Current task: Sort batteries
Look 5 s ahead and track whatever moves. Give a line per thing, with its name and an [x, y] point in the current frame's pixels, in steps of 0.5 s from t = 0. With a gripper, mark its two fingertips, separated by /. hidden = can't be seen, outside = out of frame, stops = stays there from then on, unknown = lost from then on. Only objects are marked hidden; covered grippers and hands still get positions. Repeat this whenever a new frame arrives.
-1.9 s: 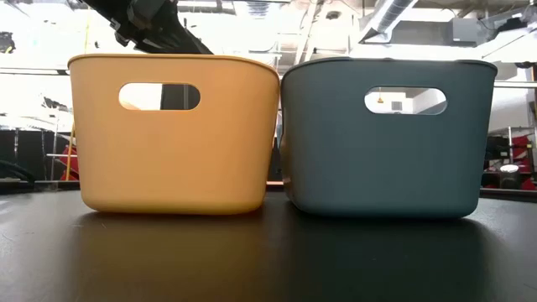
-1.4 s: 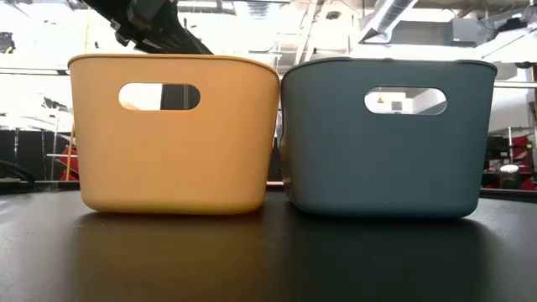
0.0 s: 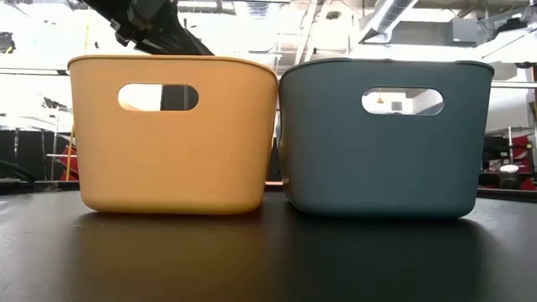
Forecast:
left gripper: [206, 67]/[199, 70] [206, 67]/[199, 70] [206, 67]/[199, 70] [206, 67]/[199, 70] [206, 67]/[199, 70] [204, 67]/[196, 70] [202, 67]/[194, 70] outside outside [113, 40]/[130, 18] [113, 158]/[224, 125]
right gripper: outside outside outside outside outside outside [372, 36]/[378, 38] outside outside [520, 172]/[535, 193] [467, 207]/[535, 243]

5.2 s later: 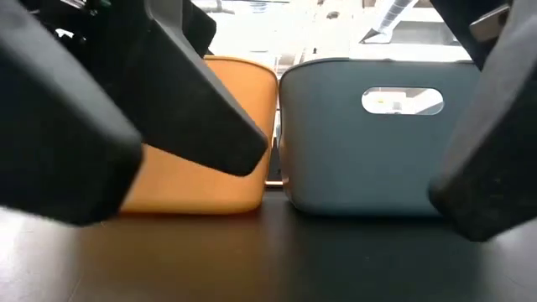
left gripper: [113, 197]/[256, 161] [24, 210]/[247, 176] [33, 224]/[253, 178] [64, 231]/[260, 177] [89, 231]/[263, 179] [96, 237]/[262, 183] [95, 239]/[262, 184] [62, 245]/[257, 187] [35, 251]/[255, 190] [30, 252]/[254, 190] [30, 251]/[254, 190]
right gripper: [449, 218]/[535, 260] [452, 202]/[535, 243] [463, 189]/[535, 231] outside outside [499, 300]/[535, 300] [468, 300]/[535, 300] [448, 300]/[535, 300] [451, 300]/[535, 300] stops

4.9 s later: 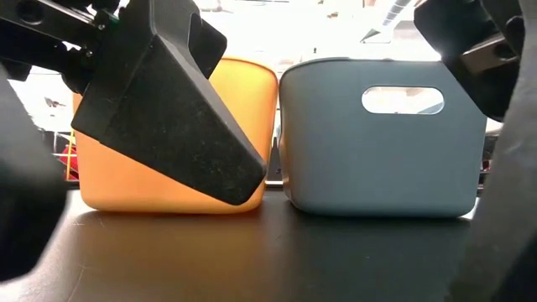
left gripper: [29, 252]/[254, 190] [31, 247]/[256, 188] [30, 247]/[256, 188] [75, 247]/[252, 190] [109, 247]/[249, 191] outside outside outside outside outside outside
right gripper: [449, 300]/[535, 300] [480, 300]/[535, 300] [499, 300]/[535, 300] [376, 244]/[399, 263] [284, 202]/[298, 235] [279, 193]/[293, 223] [254, 163]/[262, 183] [233, 135]/[240, 150] stops

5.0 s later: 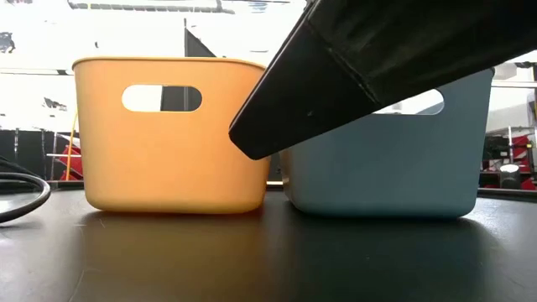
right gripper: [232, 133]/[240, 149] [232, 133]/[240, 149] [232, 133]/[240, 149] [232, 133]/[239, 149] [231, 133]/[238, 149] [229, 131]/[236, 147] [227, 130]/[234, 145] [226, 129]/[234, 145] [227, 130]/[234, 145] [281, 148]/[303, 173] [295, 99]/[321, 119]

